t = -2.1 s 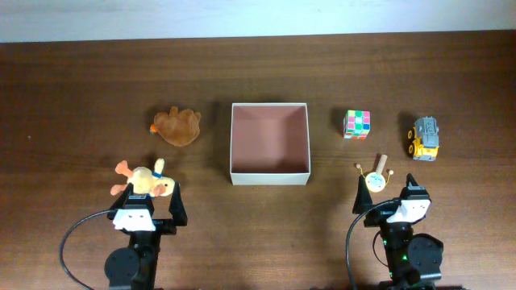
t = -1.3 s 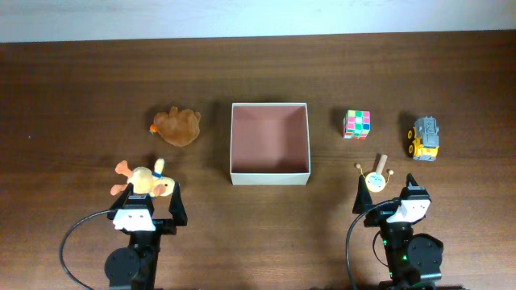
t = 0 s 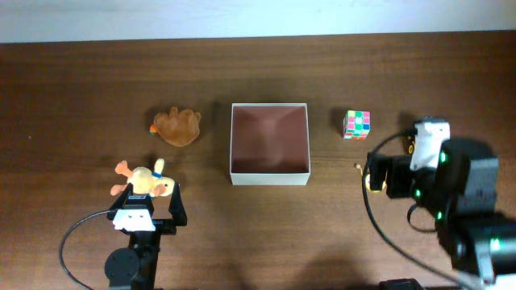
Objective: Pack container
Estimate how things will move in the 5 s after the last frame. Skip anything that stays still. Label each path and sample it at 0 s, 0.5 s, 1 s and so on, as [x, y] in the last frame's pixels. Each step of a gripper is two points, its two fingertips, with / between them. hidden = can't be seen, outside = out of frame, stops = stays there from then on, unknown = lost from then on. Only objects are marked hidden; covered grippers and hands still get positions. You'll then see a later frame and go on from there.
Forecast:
robot's right gripper: [369, 156]/[416, 153] [349, 162]/[390, 161] [352, 134]/[393, 136] [361, 128]/[400, 131] [366, 120]/[404, 126] [418, 104]/[458, 111] [412, 118]/[450, 117] [409, 135]/[443, 136] [398, 148]/[424, 150] [400, 138]/[430, 140] [409, 135]/[425, 136]

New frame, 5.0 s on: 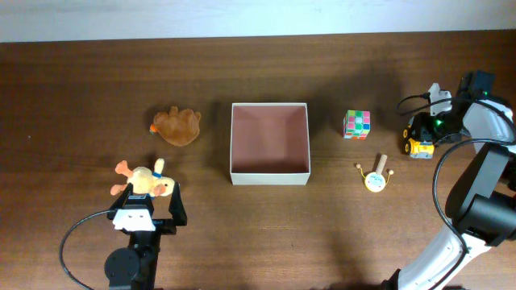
yellow and grey toy truck: [420, 137] [414, 144] [421, 99] [330, 99] [275, 112] [256, 123] [250, 125] [249, 128] [247, 130] stops
robot's right gripper: [409, 135]/[425, 136] [404, 140]/[418, 142] [410, 92]/[422, 96] [319, 91]/[329, 89] [258, 109]/[272, 104] [240, 120]/[256, 118] [241, 124]/[256, 123] [236, 123]/[255, 122] [232, 122]/[254, 120] [253, 119]/[260, 118] [257, 129]/[264, 128]

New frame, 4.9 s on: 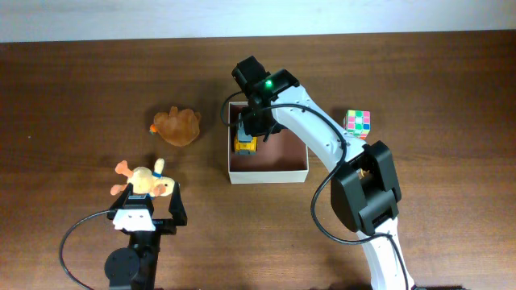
multicolored puzzle cube: [356, 124] [356, 124] [356, 124] [356, 124] [356, 124] [356, 124] [356, 124] [356, 125] [357, 126] [353, 115] [328, 104]
robot's right gripper: [258, 130]/[265, 129] [252, 125]/[260, 124] [255, 127]/[266, 125] [286, 91]/[309, 90] [361, 105]/[387, 108] [347, 121]/[375, 122] [341, 119]/[368, 120] [344, 126]/[364, 126] [345, 132]/[362, 132] [349, 121]/[367, 121] [305, 105]/[319, 104]

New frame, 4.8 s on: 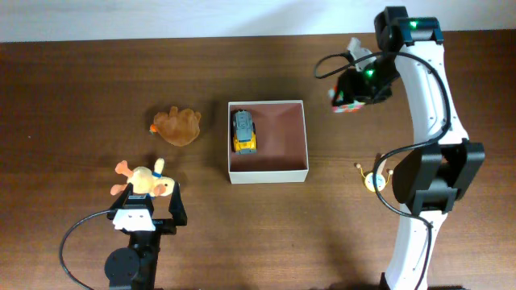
yellow and grey toy truck: [244, 132] [244, 132] [245, 132] [247, 131] [248, 131] [248, 131] [248, 131] [251, 131] [254, 130] [257, 128] [260, 126]
multicolored puzzle cube: [345, 97] [302, 114] [278, 124] [284, 125] [286, 126] [286, 126] [286, 126] [292, 124] [300, 122] [303, 119] [306, 117]
white box with pink interior: [268, 142] [268, 142] [269, 142] [271, 141] [272, 141] [272, 141] [272, 141] [274, 140] [277, 139] [281, 138] [284, 136]
robot's right gripper: [332, 104]/[349, 103] [271, 116]/[286, 112] [272, 136]/[290, 132] [275, 124]/[297, 119] [271, 125]/[296, 119] [266, 115]/[279, 112] [265, 119]/[266, 119] [267, 131]/[267, 131] [282, 121]/[282, 121] [284, 118]/[286, 117] [275, 98]/[283, 95]

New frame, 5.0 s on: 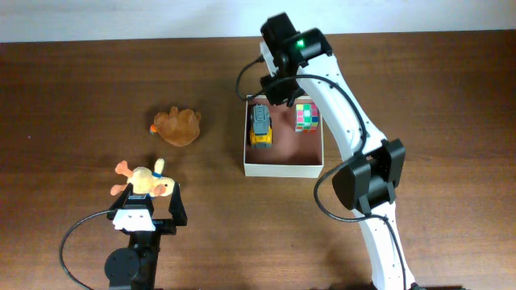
small wooden rattle drum: hidden hidden [376, 176] [376, 176] [376, 176] [377, 176] [377, 176] [377, 176] [377, 176] [375, 181] [376, 155]
robot's right gripper: [275, 98]/[283, 95] [296, 86]/[331, 79] [349, 108]/[395, 106] [359, 150]/[395, 162] [355, 166]/[386, 181] [362, 158]/[393, 172] [365, 153]/[393, 159] [366, 162]/[388, 165] [375, 162]/[383, 163] [374, 162]/[377, 162] [372, 136]/[375, 137]

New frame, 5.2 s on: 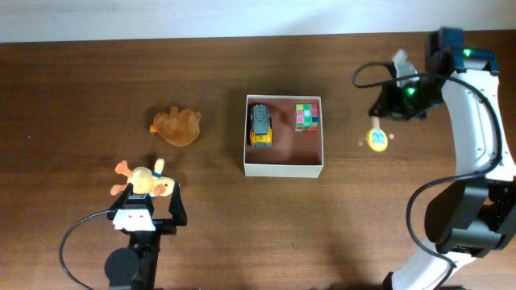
small wooden rattle drum: [377, 135] [303, 116] [280, 128] stops
robot's left gripper: [133, 185]/[175, 183] [133, 185]/[175, 183] [133, 185]/[175, 183] [133, 185]/[175, 183] [133, 185]/[175, 183] [133, 185]/[175, 183] [136, 188]/[176, 185] [139, 184]/[179, 183] [141, 149]/[182, 149] [163, 132]/[198, 129] [146, 112]/[183, 106]
robot's right gripper: [368, 111]/[371, 111] [301, 98]/[304, 97] [290, 115]/[293, 115] [285, 110]/[303, 106] [352, 91]/[394, 96] [381, 91]/[423, 103] stops

